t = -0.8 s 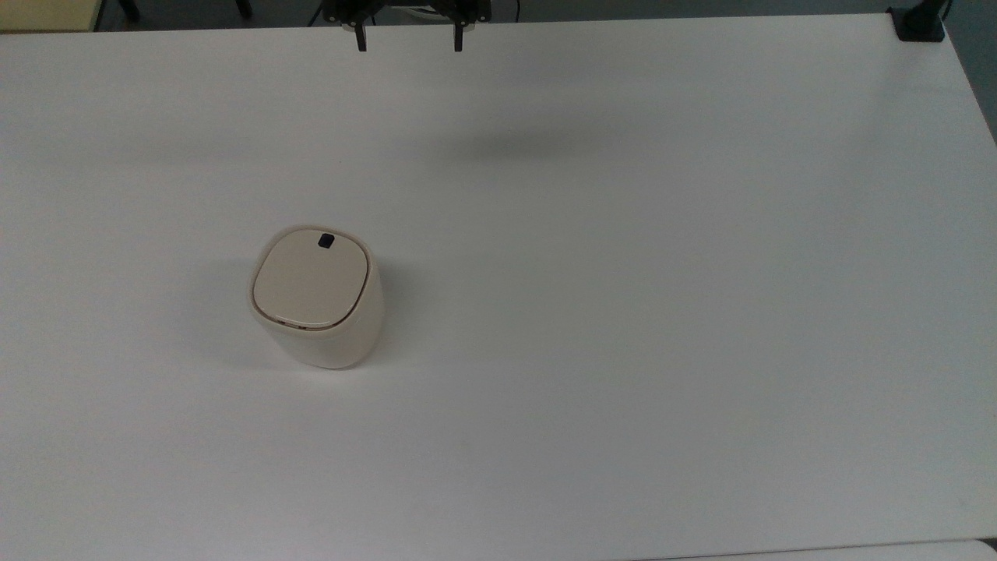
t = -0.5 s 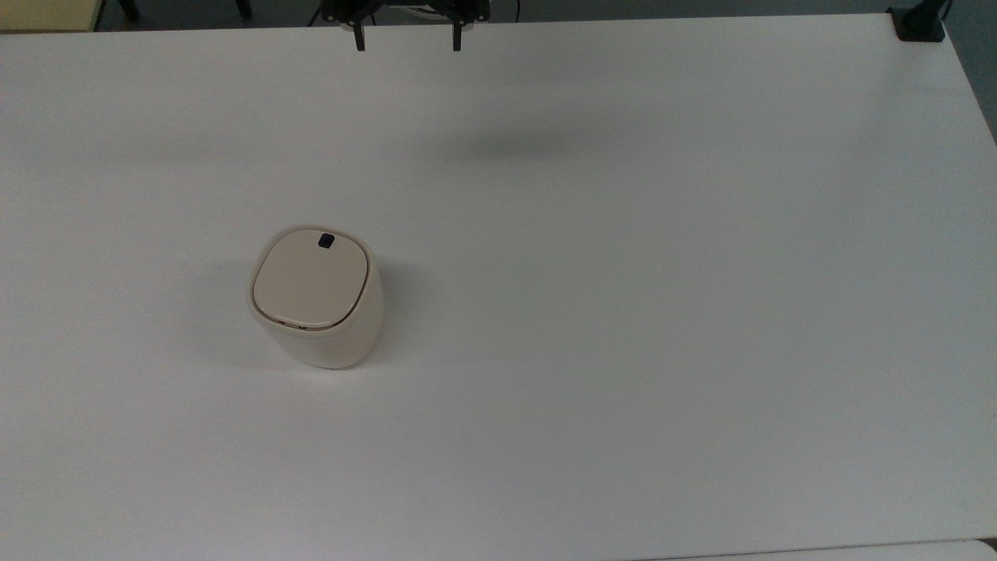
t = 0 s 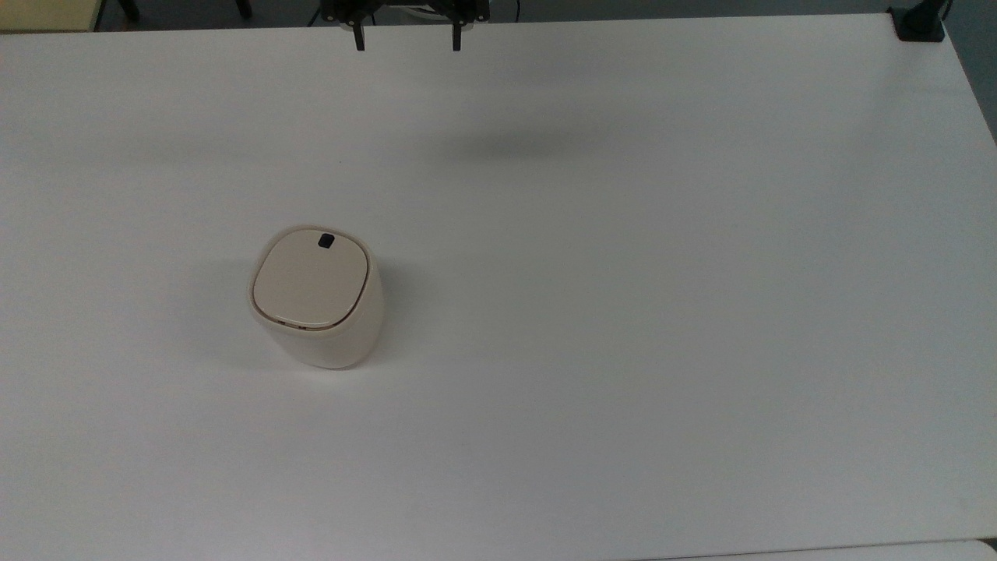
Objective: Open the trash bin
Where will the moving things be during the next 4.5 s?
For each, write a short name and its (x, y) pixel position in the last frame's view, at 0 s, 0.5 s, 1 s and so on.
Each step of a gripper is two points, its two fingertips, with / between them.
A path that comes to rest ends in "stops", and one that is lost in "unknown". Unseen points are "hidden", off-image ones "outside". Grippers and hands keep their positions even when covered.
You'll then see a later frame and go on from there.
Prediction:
beige trash bin lid: (310, 279) (310, 279) (310, 279) (310, 279) (310, 279) (310, 280) (304, 283) (285, 290) stops
gripper: (367, 47)/(454, 48) (393, 56)/(425, 56) (389, 93)/(390, 93) (313, 195)/(314, 195) (314, 248)/(315, 248) (317, 253)/(318, 253) (320, 244)/(321, 244) (386, 167)/(389, 167) (374, 75)/(395, 78) (343, 57)/(426, 66)

